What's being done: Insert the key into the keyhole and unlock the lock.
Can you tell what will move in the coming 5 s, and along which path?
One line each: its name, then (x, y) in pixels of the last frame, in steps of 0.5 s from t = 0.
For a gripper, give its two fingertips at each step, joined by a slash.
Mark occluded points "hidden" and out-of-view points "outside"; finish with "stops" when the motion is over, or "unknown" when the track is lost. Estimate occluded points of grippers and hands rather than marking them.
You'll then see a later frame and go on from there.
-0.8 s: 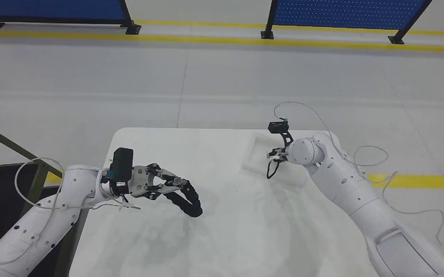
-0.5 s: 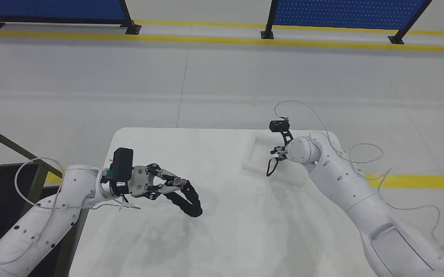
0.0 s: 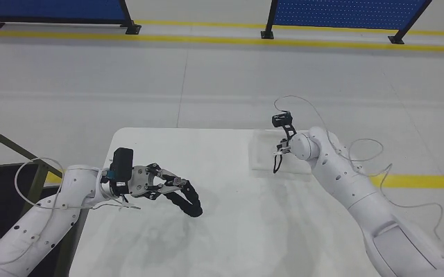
translucent plastic tray: (280, 152) (285, 156) (285, 163) (281, 166) stops
small key: (278, 150) hidden (282, 158) (278, 160) (276, 162) (276, 164) (271, 171) (271, 177) (273, 184) (270, 181) (267, 179)
black chain lock: (185, 199) (185, 199) (185, 199) (185, 199) (185, 199) (185, 199) (185, 199) (202, 200) (222, 201) stops
robot's left gripper: (181, 177)/(181, 178) (181, 177)/(181, 178) (181, 177)/(181, 178) (181, 177)/(181, 178) (181, 177)/(181, 178) (181, 177)/(181, 178) (181, 177)/(181, 178) (208, 183)/(208, 184) (229, 183)/(229, 183) (229, 183)/(229, 183) (234, 179)/(234, 180)
robot's right gripper: (280, 146)/(281, 146) (288, 150)/(289, 150) (282, 155)/(283, 154) (278, 161)/(279, 161) (274, 160)/(274, 160) (275, 165)/(275, 165) (271, 172)/(271, 172) (272, 176)/(272, 176) (274, 184)/(274, 184) (273, 184)/(273, 184) (260, 177)/(260, 176)

